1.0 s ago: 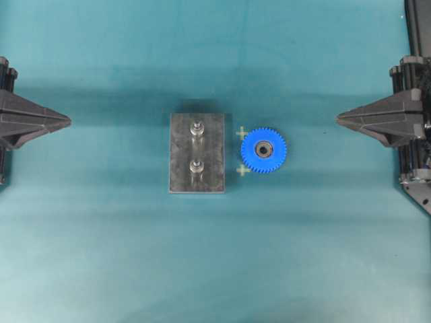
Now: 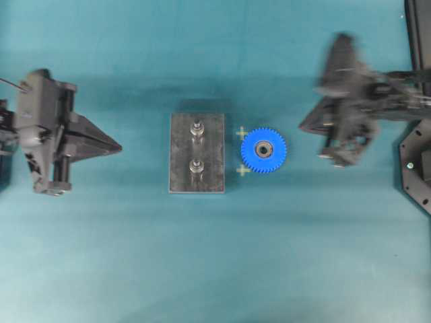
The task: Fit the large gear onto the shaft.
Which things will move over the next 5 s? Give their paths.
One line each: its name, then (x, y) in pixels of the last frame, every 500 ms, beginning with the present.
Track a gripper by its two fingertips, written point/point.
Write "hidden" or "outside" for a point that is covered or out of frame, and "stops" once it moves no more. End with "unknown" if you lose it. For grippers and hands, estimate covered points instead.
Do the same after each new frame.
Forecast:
large blue gear: (263, 150) (263, 150) (263, 150) (265, 150) (254, 140) (222, 119) (199, 117) (197, 119) (198, 122) stops
robot's left gripper: (117, 142)/(117, 143) (119, 146)/(119, 148) (119, 147)/(119, 148) (120, 148)/(119, 149) stops
robot's right gripper: (300, 128)/(300, 127) (271, 148)/(280, 115) (259, 151)/(268, 118) (262, 152)/(270, 123) (266, 144)/(271, 126) (227, 113)/(234, 93) (197, 111)/(203, 92) (196, 114)/(201, 95) (197, 115)/(202, 96) (195, 121)/(203, 92) (188, 128)/(196, 98)

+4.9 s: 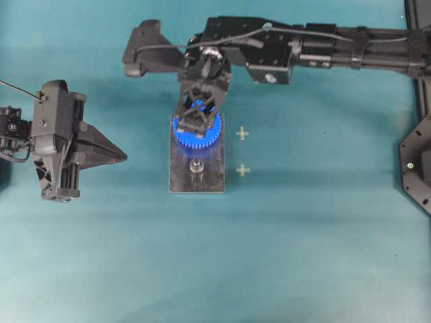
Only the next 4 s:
robot's left gripper: (121, 150)/(121, 152) (122, 150)/(122, 152) (122, 150)/(121, 152) (122, 150)/(122, 151) (121, 149)/(121, 151) (121, 149)/(121, 151) (119, 148)/(119, 149) (109, 137)/(109, 139) (107, 137)/(107, 138)
robot's right gripper: (191, 124)/(199, 95) (188, 134)/(195, 105) (194, 126)/(201, 95) (235, 126)/(241, 96) (264, 144)/(268, 114) (257, 154)/(260, 123) (252, 156)/(254, 125) (251, 161)/(252, 129) (251, 161)/(252, 129)

